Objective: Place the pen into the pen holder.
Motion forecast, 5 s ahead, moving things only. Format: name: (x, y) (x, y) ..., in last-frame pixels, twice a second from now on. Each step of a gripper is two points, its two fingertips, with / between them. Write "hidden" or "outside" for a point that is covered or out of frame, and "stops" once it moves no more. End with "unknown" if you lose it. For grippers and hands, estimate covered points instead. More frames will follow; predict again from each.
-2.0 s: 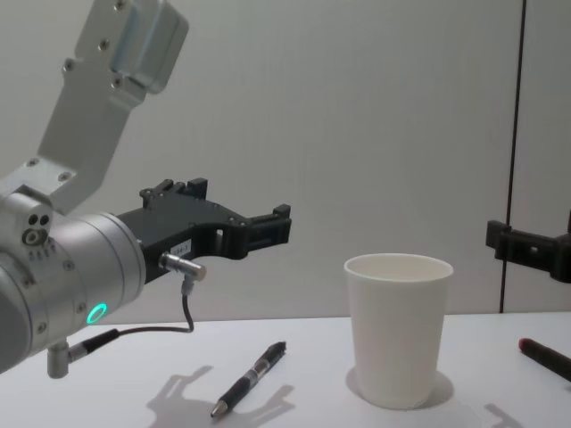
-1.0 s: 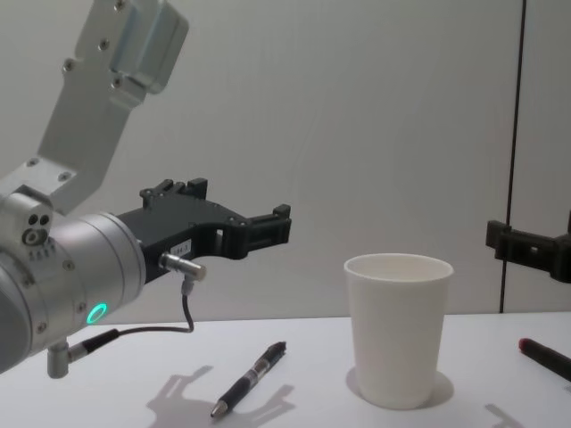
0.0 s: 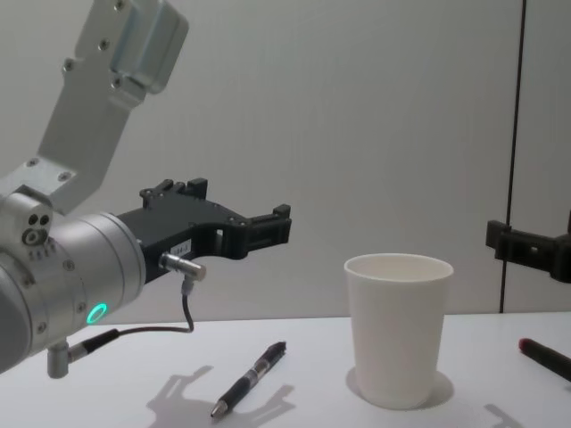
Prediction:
right gripper: (493, 233)/(569, 218) (493, 233)/(569, 218) (493, 233)/(569, 218) (493, 233)/(569, 218) (484, 246)/(567, 234) (523, 251)/(569, 241) (535, 221)/(569, 210) (506, 264)/(569, 248) (497, 291)/(567, 277) (487, 318)/(563, 306) (485, 335)/(562, 324)

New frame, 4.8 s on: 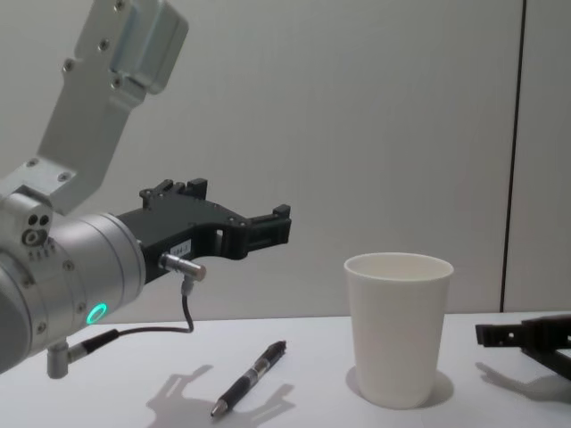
right gripper: (482, 334)/(560, 323) (491, 336)/(564, 325) (500, 339)/(567, 326) (509, 341)/(569, 328) (512, 356)/(569, 343) (511, 361)/(569, 347) (513, 362)/(569, 348) (514, 363)/(569, 349) (516, 364)/(569, 350) (519, 364)/(569, 351) (522, 364)/(569, 352)

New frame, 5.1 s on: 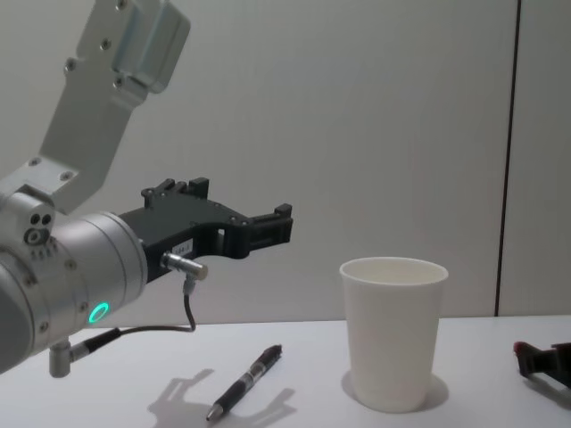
black marker with red ends: (555, 363) (555, 363) (555, 363) (554, 365) (551, 364) (546, 356) (541, 349) (526, 261) (501, 169) (469, 74) (430, 36)
right gripper: (523, 364)/(569, 352) (526, 364)/(565, 353) (530, 364)/(560, 354) (534, 364)/(556, 355) (532, 359)/(550, 350) (521, 346)/(538, 338) (509, 333)/(527, 326) (488, 237)/(508, 230) (464, 139)/(484, 134) (438, 40)/(458, 38) (401, 0)/(422, 0)

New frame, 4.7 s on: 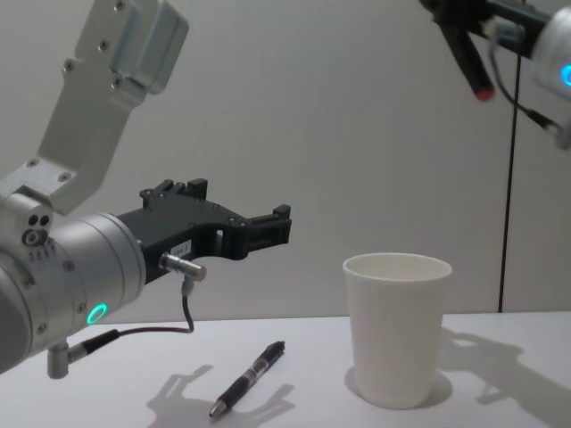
black marker with red ends: (456, 36) (413, 37) (380, 45) (387, 83) (393, 121) (385, 148) (379, 170) (380, 196) (382, 214) (381, 222) (382, 228)
right gripper: (427, 0)/(448, 0) (383, 0)/(405, 0) (349, 8)/(373, 7) (357, 48)/(380, 43) (364, 87)/(387, 79) (354, 115)/(377, 106) (347, 137)/(369, 128) (347, 163)/(370, 154) (348, 180)/(371, 171) (347, 188)/(370, 179) (348, 194)/(372, 185)

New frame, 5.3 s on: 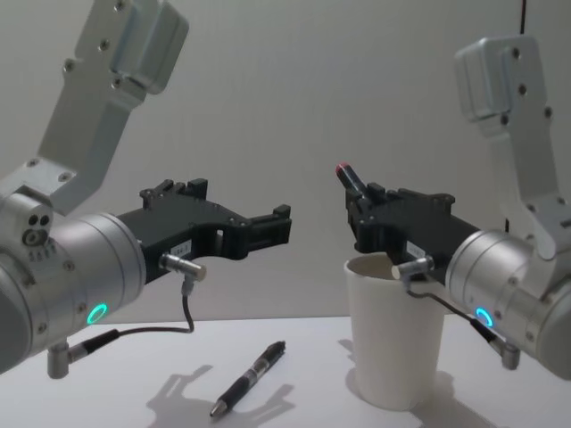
black marker with red ends: (385, 234) (386, 244) (387, 247) (392, 274) (401, 293) (411, 298) (411, 300) (411, 302) (410, 307) (409, 300) (407, 300)
right gripper: (351, 200)/(374, 191) (352, 210)/(376, 202) (353, 213)/(377, 204) (338, 219)/(391, 202) (343, 202)/(417, 183) (384, 177)/(460, 163) (441, 258)/(503, 246) (498, 340)/(545, 329) (538, 389)/(569, 380) (544, 349)/(569, 340) (552, 247)/(569, 238)

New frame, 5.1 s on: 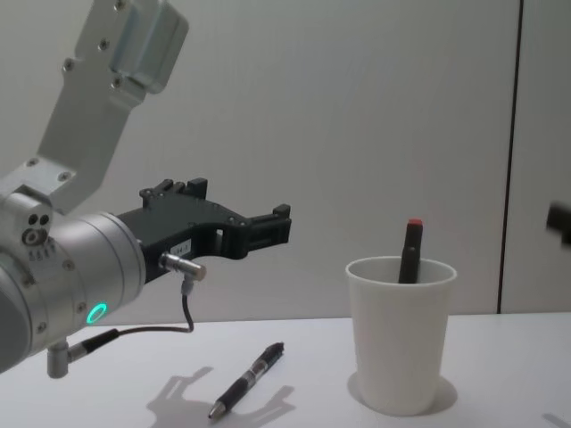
left gripper: (200, 187)/(284, 217) (200, 187)/(284, 217) (200, 187)/(284, 217) (199, 192)/(283, 221) (190, 219)/(275, 246) (179, 266)/(264, 291) (188, 303)/(270, 328) (196, 341)/(277, 364) (198, 371)/(277, 395) (196, 376)/(274, 402) (203, 378)/(270, 401)
right gripper: (554, 216)/(569, 207) (569, 96)/(569, 89) (558, 147)/(569, 140) (542, 253)/(569, 245) (539, 321)/(569, 313) (540, 343)/(569, 335) (540, 347)/(569, 339) (540, 350)/(569, 342) stops

